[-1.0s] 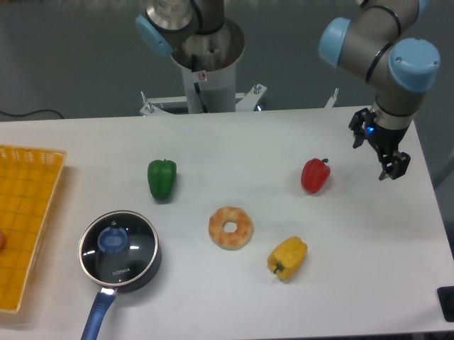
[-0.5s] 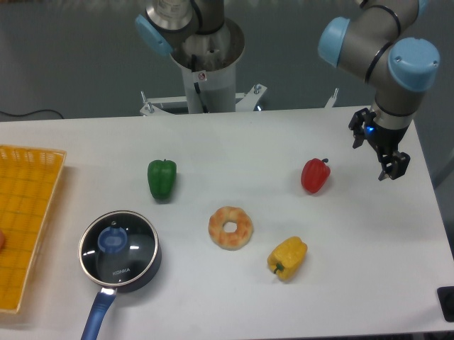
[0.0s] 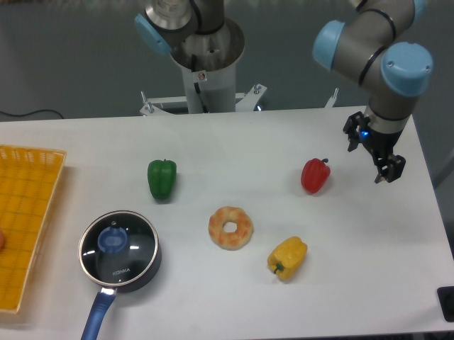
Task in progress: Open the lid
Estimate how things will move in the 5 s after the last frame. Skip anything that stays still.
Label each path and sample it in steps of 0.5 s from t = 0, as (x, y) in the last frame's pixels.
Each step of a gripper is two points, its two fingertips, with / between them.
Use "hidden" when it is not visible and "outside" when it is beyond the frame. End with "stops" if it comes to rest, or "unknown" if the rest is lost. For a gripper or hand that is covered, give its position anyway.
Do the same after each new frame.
gripper: (380, 179)/(355, 150) (347, 186)/(320, 157) (289, 197)/(262, 169) (245, 198)/(217, 172) (211, 194)/(177, 175) (179, 197)/(143, 182) (174, 203)/(139, 188) (148, 202)/(113, 187) (135, 211)/(99, 197) (134, 224)/(96, 215) (133, 235)/(95, 228)

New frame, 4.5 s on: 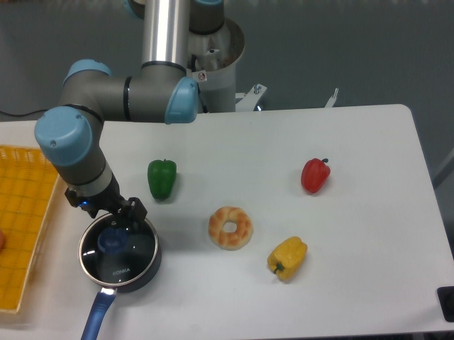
glass pot lid with blue knob: (118, 248) (118, 248) (118, 248) (118, 248) (118, 248) (118, 248) (117, 248) (112, 246) (112, 244) (115, 240) (118, 237)
gripper: (134, 224)/(96, 215) (133, 235)/(95, 228) (132, 240)/(95, 233) (131, 241)/(94, 233) (132, 243)/(94, 235) (132, 244)/(95, 236) (130, 246)/(97, 238) (127, 246)/(102, 240) (125, 245)/(102, 240) (124, 240)/(100, 235) (136, 238)/(114, 230)

